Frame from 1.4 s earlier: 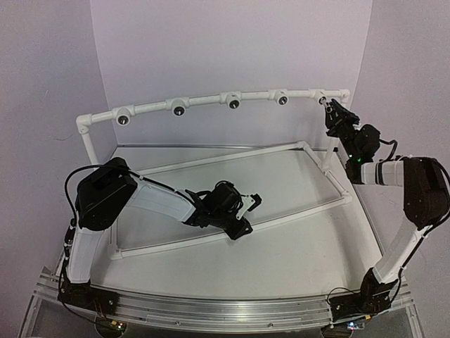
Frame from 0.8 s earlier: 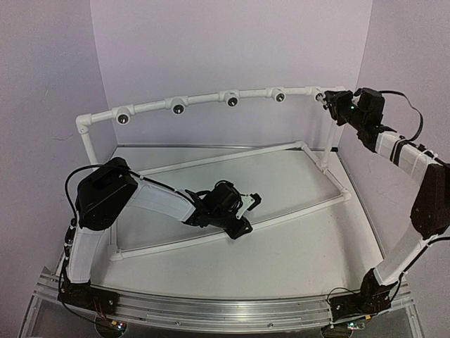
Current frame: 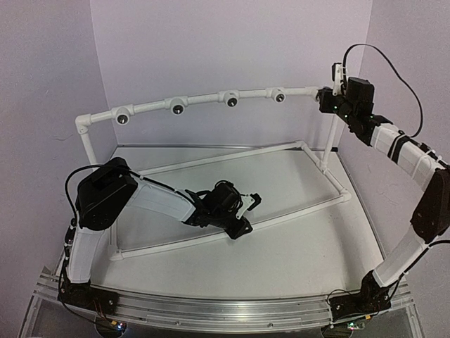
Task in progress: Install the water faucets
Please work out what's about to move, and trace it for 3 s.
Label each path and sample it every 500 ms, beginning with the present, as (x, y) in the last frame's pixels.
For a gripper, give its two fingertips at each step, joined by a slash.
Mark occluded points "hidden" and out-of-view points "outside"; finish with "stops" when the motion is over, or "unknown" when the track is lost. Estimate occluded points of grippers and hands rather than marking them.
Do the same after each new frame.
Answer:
robot's left gripper: (245, 231)/(250, 236) (245, 231)/(250, 236) (242, 228)/(253, 239) (218, 219)/(237, 233) (183, 83)/(211, 87) (129, 81)/(164, 83) unknown
robot's right gripper: (317, 89)/(324, 90) (302, 90)/(328, 91) (346, 81)/(375, 88) (357, 85)/(385, 93) (348, 95)/(375, 102) (348, 95)/(375, 102) unknown

